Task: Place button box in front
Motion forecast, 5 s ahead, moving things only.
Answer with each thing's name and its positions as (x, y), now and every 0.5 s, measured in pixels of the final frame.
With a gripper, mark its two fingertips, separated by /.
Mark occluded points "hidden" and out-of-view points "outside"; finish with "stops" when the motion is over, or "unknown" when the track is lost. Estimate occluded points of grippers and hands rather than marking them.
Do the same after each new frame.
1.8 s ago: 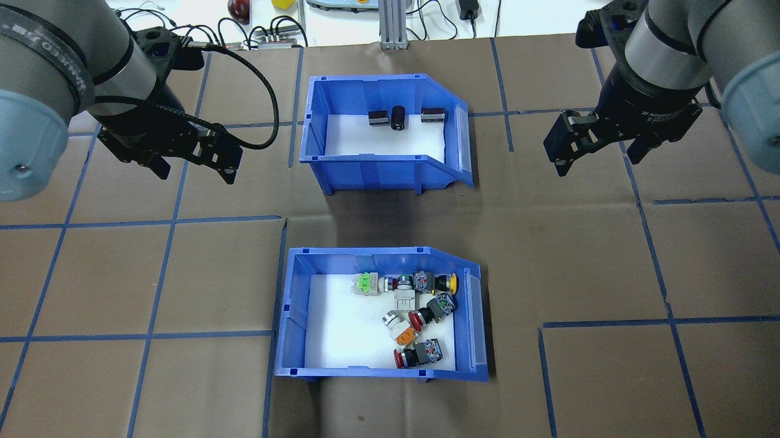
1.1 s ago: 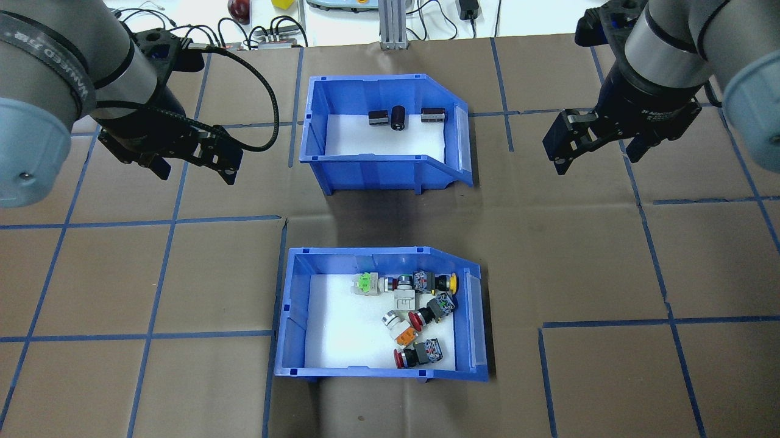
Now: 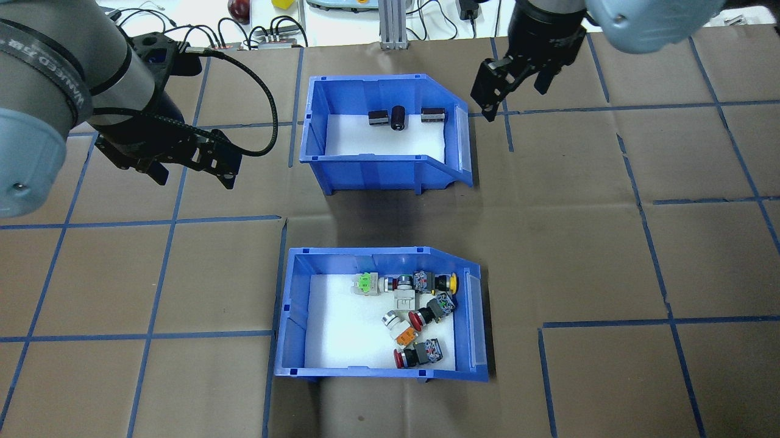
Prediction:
blue bin of push buttons: (381, 314) (381, 314) (381, 314) (381, 314) (381, 314) (381, 314) (381, 314) (381, 314) (381, 314) (387, 320) (385, 266)
blue bin of black capacitors: (385, 133) (385, 133) (385, 133) (385, 133) (385, 133) (385, 133) (389, 133) (416, 101) (487, 69) (569, 77) (606, 123)
robot's left gripper: (168, 179)/(230, 183) (176, 228)/(236, 197) (225, 337)/(261, 280) (286, 396)/(306, 332) (311, 410)/(322, 345) (326, 413)/(335, 349) (348, 402)/(355, 342) (348, 414)/(355, 356) (353, 395)/(356, 377) (357, 380)/(357, 380) (351, 320)/(351, 320)
robot's right gripper: (488, 116)/(537, 91) (412, 106)/(446, 73) (376, 128)/(397, 90) (361, 162)/(370, 123) (362, 173)/(366, 135) (368, 183)/(369, 168) (365, 177)/(366, 174) (388, 144)/(388, 141) (465, 104)/(465, 101) (559, 112)/(558, 109) (612, 166)/(611, 162)

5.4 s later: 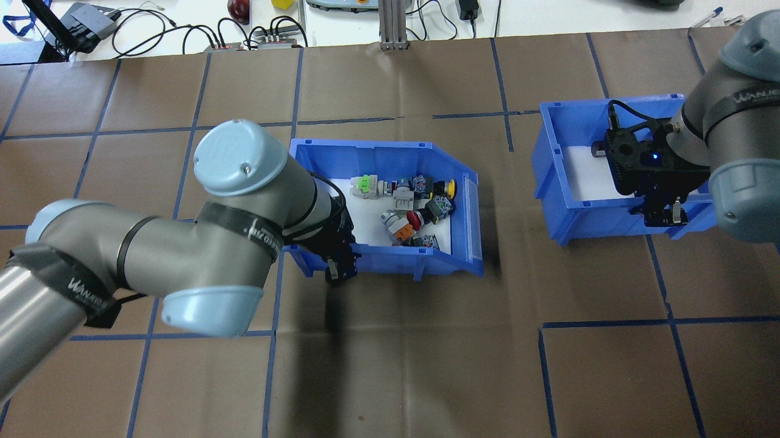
blue bin of push buttons: (381, 208) (396, 147) (399, 126) (403, 115) (409, 121) (407, 123) (403, 126) stops
blue bin of black capacitors: (629, 168) (634, 181) (634, 181) (634, 181) (634, 182) (632, 192) (627, 223) (614, 250) (581, 259) (543, 264) (502, 265)
robot's left gripper: (356, 259)/(356, 259) (384, 185)/(384, 185) (389, 149)/(389, 149) (398, 151)/(398, 151) (398, 161)/(398, 152) (384, 154)/(384, 144) (374, 160)/(374, 133) (338, 150)/(340, 109) (283, 155)/(308, 113) (226, 161)/(275, 130) (178, 166)/(239, 156)
robot's right gripper: (634, 213)/(633, 209) (641, 230)/(640, 226) (641, 230)/(640, 226) (641, 230)/(640, 226) (641, 230)/(640, 226) (640, 238)/(639, 234) (634, 280)/(632, 275) (617, 309)/(616, 304) (575, 322)/(574, 316) (531, 328)/(530, 323) (486, 330)/(485, 324)

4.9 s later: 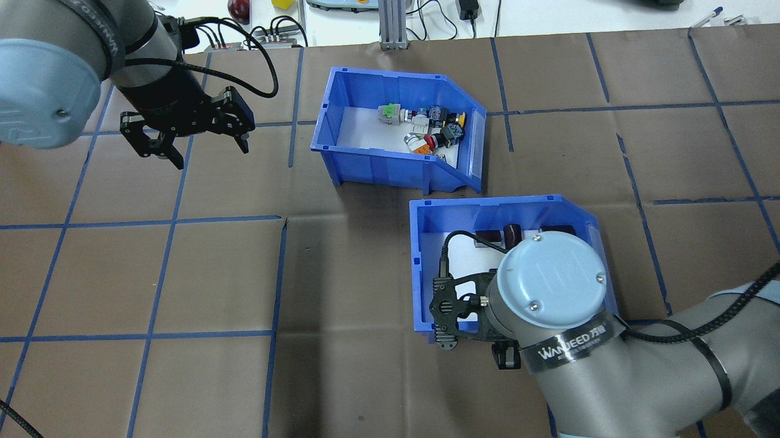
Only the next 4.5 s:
blue bin of black capacitors: (512, 265) (474, 266) (454, 272) (445, 279) stops
robot's left gripper: (185, 164)/(245, 149) (164, 188)/(229, 182) (164, 175)/(229, 170) (169, 159)/(233, 157) (176, 158)/(240, 160) (183, 157)/(248, 159) (178, 154)/(244, 157) (179, 151)/(245, 154) stops
robot's right gripper: (496, 329)/(496, 324) (458, 329)/(458, 324) (433, 337)/(432, 324) (430, 361)/(427, 304) (420, 338)/(419, 278) (442, 284)/(452, 224) (509, 204)/(545, 159) (551, 143)/(613, 123) (556, 135)/(624, 130) (554, 145)/(622, 143)

